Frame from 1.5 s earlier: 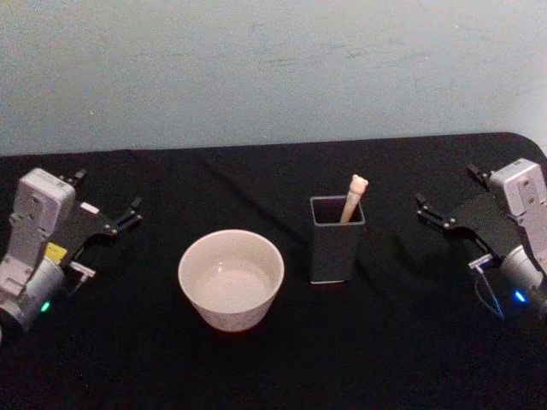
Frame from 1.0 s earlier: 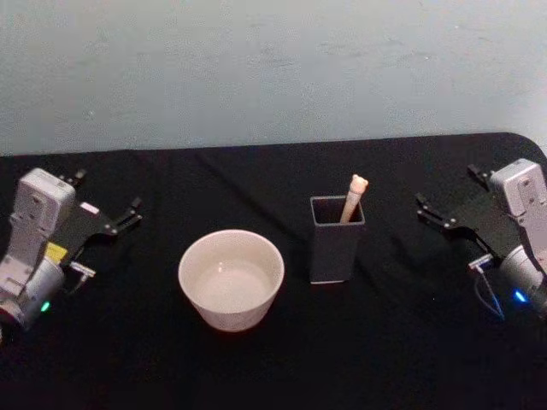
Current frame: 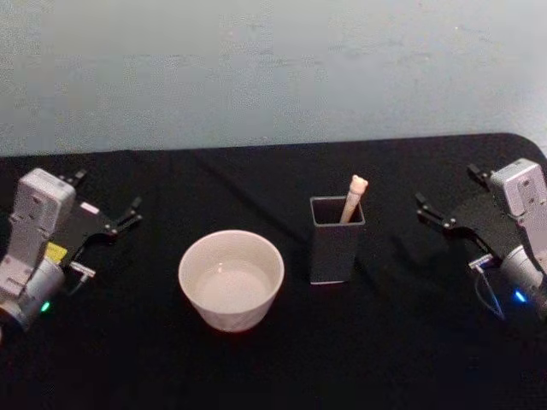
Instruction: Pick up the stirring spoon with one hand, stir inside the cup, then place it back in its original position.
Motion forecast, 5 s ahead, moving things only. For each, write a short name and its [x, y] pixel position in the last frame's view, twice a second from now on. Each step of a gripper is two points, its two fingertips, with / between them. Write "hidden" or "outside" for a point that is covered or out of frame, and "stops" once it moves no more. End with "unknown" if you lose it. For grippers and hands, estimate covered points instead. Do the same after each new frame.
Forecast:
robot's right gripper: [423, 198]/[472, 171] [423, 198]/[472, 171] [422, 199]/[471, 172] [410, 203]/[456, 181] [382, 217]/[420, 194] [351, 212]/[387, 186] [335, 201]/[370, 175] [330, 202]/[365, 176] [332, 200]/[363, 176] [340, 193]/[355, 182] [345, 191]/[353, 185]

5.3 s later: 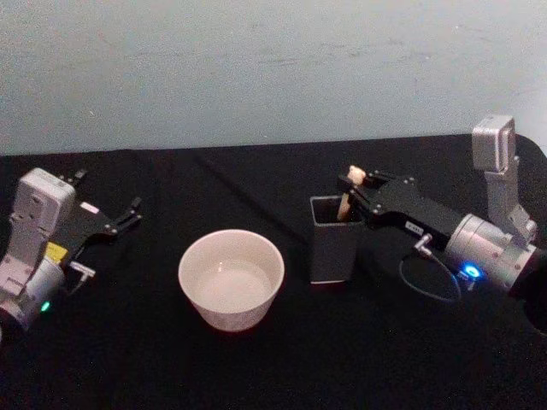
metal spoon with beige bear handle: [341, 214] [344, 174] [332, 152] [290, 165] [248, 204] [234, 231] [230, 245] [234, 245] [251, 252] [238, 271] [228, 260]
robot's right gripper: [344, 180]/[352, 174] [353, 134]/[362, 127] [359, 100]/[368, 92] [294, 123]/[302, 114] [240, 175]/[247, 164] [225, 210]/[231, 199] [222, 219]/[227, 207] [224, 221]/[229, 210] [246, 225]/[251, 213] [230, 254]/[235, 241] [210, 239]/[215, 226]

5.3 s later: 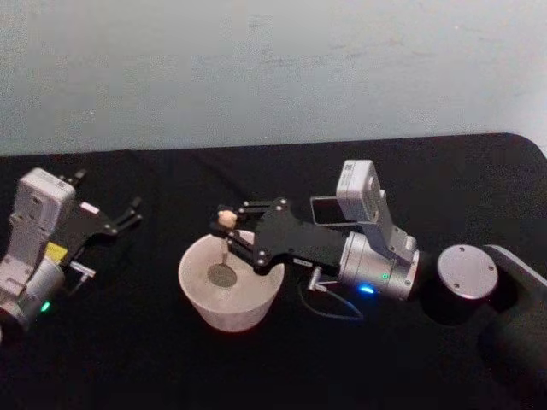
metal spoon with beige bear handle: [225, 249] [250, 243] [238, 252] [227, 261] [237, 242] [258, 247] [248, 271] [228, 266] [232, 247] [252, 242] [248, 262]
robot's right gripper: [217, 224]/[222, 213] [243, 219]/[248, 207] [244, 238]/[249, 226] [218, 237]/[223, 225] [230, 216]/[236, 204] [252, 222]/[258, 210] [240, 248]/[245, 235] [216, 241]/[222, 229] [223, 221]/[229, 209] [246, 215]/[253, 204] [245, 240]/[251, 228]

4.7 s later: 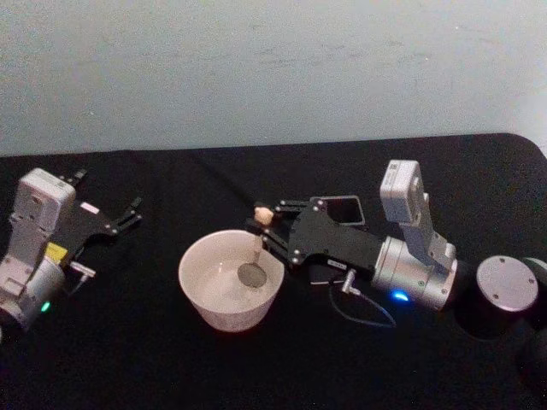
metal spoon with beige bear handle: [258, 248] [242, 271] [220, 261] [232, 247] [243, 233] [281, 205] [319, 177] [348, 161] [342, 193] [338, 215] [336, 228]
robot's right gripper: [252, 222]/[258, 210] [236, 245]/[242, 233] [213, 236]/[219, 224] [224, 215]/[230, 204] [236, 207]/[243, 196] [265, 160]/[272, 148] [321, 120]/[330, 108] [354, 129]/[363, 118] [342, 159]/[350, 150] [335, 188]/[343, 179] [333, 199]/[341, 191]

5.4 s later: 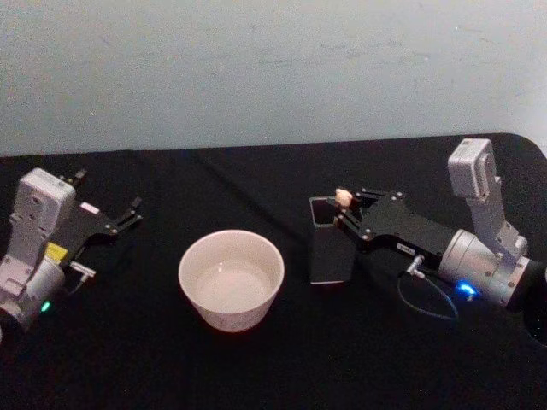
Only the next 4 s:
metal spoon with beige bear handle: [334, 232] [337, 228] [341, 224] [343, 223] stops
robot's right gripper: [332, 203]/[340, 195] [326, 207]/[343, 189] [319, 216]/[350, 181] [320, 201]/[355, 164] [379, 118]/[428, 95] [384, 173]/[431, 158] [380, 181]/[426, 164] stops

